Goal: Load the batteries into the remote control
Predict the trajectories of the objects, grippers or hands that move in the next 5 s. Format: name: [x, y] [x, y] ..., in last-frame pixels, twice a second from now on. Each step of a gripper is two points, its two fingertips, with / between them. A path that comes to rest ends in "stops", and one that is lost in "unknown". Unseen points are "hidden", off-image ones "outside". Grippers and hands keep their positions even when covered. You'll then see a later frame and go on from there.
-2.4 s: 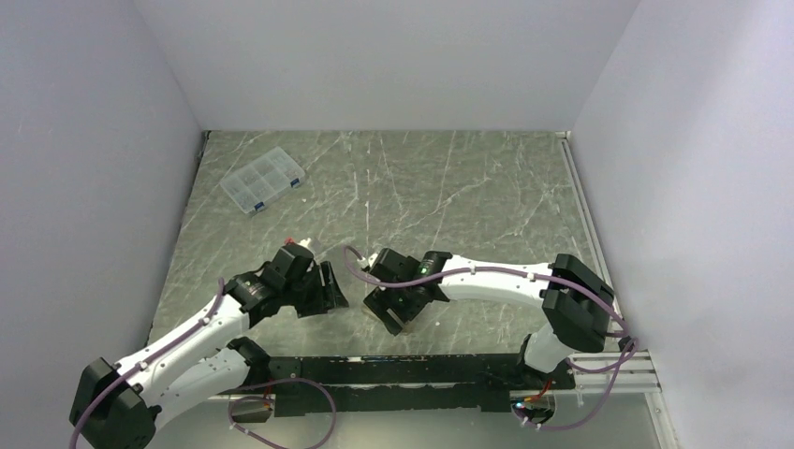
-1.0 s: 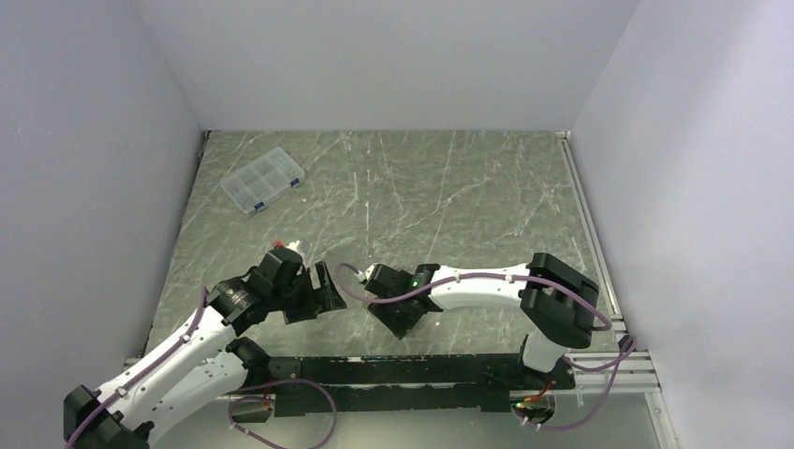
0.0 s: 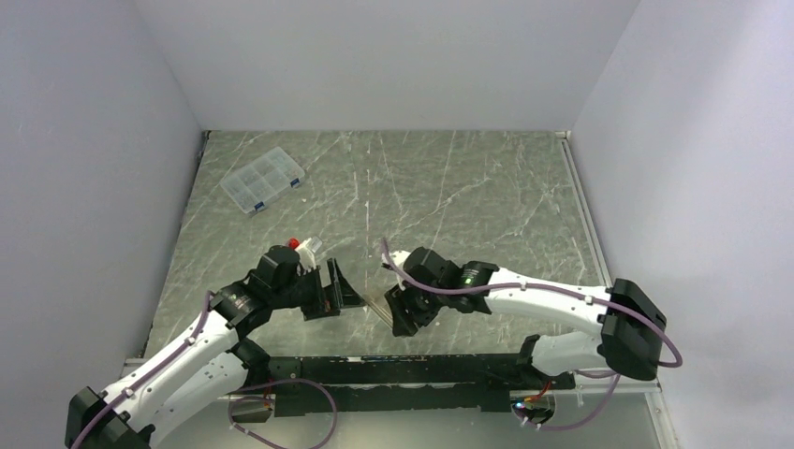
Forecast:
white remote control: [387, 311] [384, 309] [379, 308] [378, 306] [378, 305] [378, 304] [377, 300] [369, 284] [372, 285] [375, 287] [379, 288]
robot's left gripper: [339, 310]/[363, 301] [356, 301]/[372, 293] [368, 290]/[375, 282] [371, 283]/[373, 279] [371, 283]/[372, 280] [370, 286]/[373, 282] [366, 286]/[374, 282] [357, 269]/[372, 264] [363, 266]/[381, 266] [369, 271]/[388, 274] [375, 271]/[393, 274]
robot's right gripper: [395, 331]/[408, 320] [390, 327]/[400, 320] [384, 326]/[389, 323] [381, 320]/[384, 320] [380, 317]/[382, 318] [385, 317]/[388, 316] [390, 318]/[398, 316] [399, 314]/[413, 307] [410, 315]/[427, 307] [415, 315]/[433, 306] [419, 316]/[438, 306]

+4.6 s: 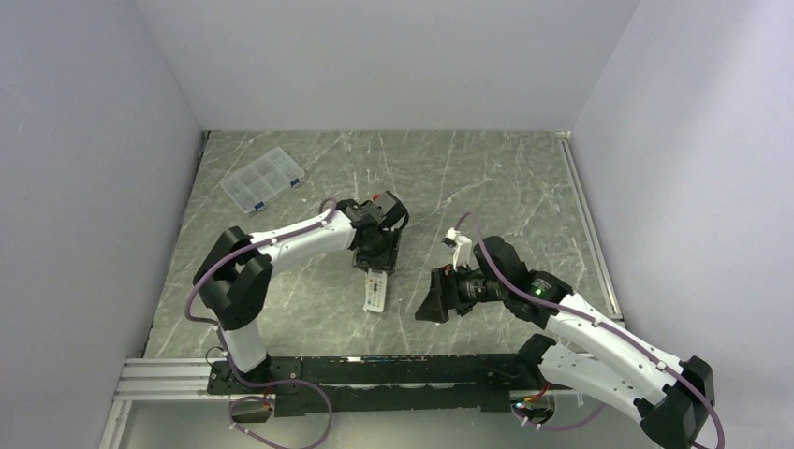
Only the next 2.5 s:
robot's left gripper: [371, 271]/[389, 274] [375, 271]/[393, 275] [374, 274]/[394, 278] [368, 269]/[401, 277] [370, 250]/[405, 257] [348, 239]/[385, 246]
robot's right gripper: [416, 315]/[434, 306] [420, 316]/[439, 306] [423, 316]/[443, 305] [424, 305]/[445, 294] [431, 283]/[460, 275] [447, 264]/[483, 260]

